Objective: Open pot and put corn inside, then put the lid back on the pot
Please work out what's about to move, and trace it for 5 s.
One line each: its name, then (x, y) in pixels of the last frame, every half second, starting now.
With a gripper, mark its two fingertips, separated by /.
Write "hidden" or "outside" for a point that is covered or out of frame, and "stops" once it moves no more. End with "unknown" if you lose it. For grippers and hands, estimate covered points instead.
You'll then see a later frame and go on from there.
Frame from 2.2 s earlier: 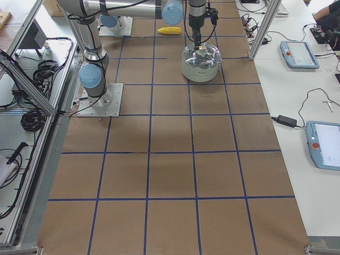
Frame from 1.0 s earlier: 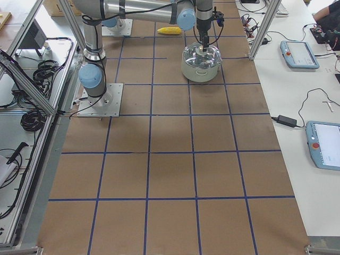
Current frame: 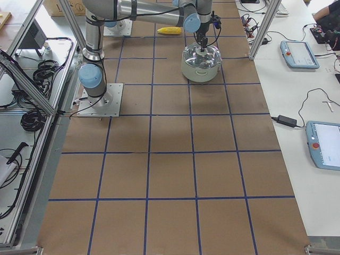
glass pot lid: (202, 55) (202, 55) (202, 55) (202, 55) (202, 55) (202, 55) (202, 55) (202, 54) (202, 54) (195, 54) (186, 54)
robot's left gripper: outside outside outside outside outside outside/(177, 4) (175, 2)/(175, 9) (172, 11)/(172, 17) (172, 15)/(172, 22) (172, 23)/(172, 29) (173, 29)/(173, 34)
robot's right gripper: (198, 43)/(202, 52) (199, 45)/(203, 54) (200, 47)/(203, 55) (200, 48)/(203, 54) (199, 47)/(202, 54) (200, 46)/(203, 54) (201, 46)/(205, 54) (202, 47)/(205, 54) (201, 48)/(203, 53) (199, 43)/(201, 48) (184, 38)/(186, 44)

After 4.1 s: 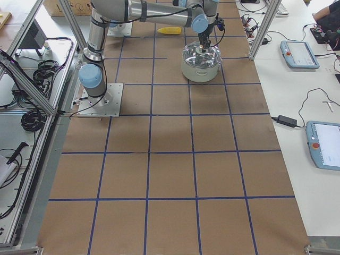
glass pot lid: (202, 54) (193, 54) (184, 54) (175, 54) (175, 55) (174, 55) (173, 56) (173, 57) (181, 54) (188, 52) (199, 50)
yellow corn cob: (169, 31) (171, 29) (172, 27) (173, 25) (183, 28) (193, 31) (199, 43) (203, 56) (202, 59) (201, 63) (201, 63)
robot's left gripper: (172, 16)/(172, 23) (172, 25)/(172, 31) (174, 30)/(173, 34) (178, 25)/(178, 27) (187, 23)/(187, 25) (200, 32)/(201, 35) (209, 43)/(209, 45) (209, 42)/(209, 49) (205, 27)/(204, 35) (194, 7)/(193, 14) outside/(181, 4)
robot's right gripper: (201, 48)/(203, 53) (198, 41)/(200, 46) (181, 41)/(183, 46) (176, 46)/(177, 52) (176, 47)/(177, 53) (175, 48)/(177, 53) (173, 50)/(174, 56) (173, 50)/(174, 56) (176, 49)/(177, 54) (188, 44)/(190, 50) (199, 44)/(201, 49)

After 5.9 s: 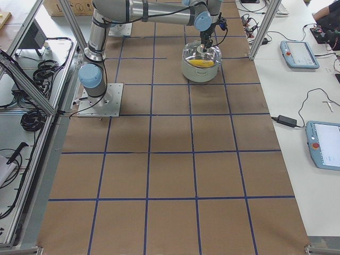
robot's right gripper: (202, 47)/(204, 52) (201, 48)/(204, 53) (201, 49)/(203, 54) (201, 48)/(203, 53) (200, 49)/(203, 53) (201, 48)/(204, 53) (201, 43)/(205, 52) (191, 42)/(194, 51) (197, 53)/(200, 63) (204, 58)/(207, 68) (205, 62)/(208, 72)

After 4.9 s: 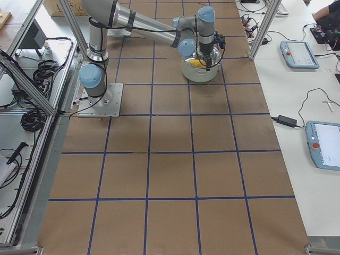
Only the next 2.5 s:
robot's right gripper: (205, 61)/(208, 71) (205, 62)/(208, 72) (205, 59)/(208, 68) (192, 57)/(195, 67) (185, 48)/(187, 58) (188, 37)/(190, 47)

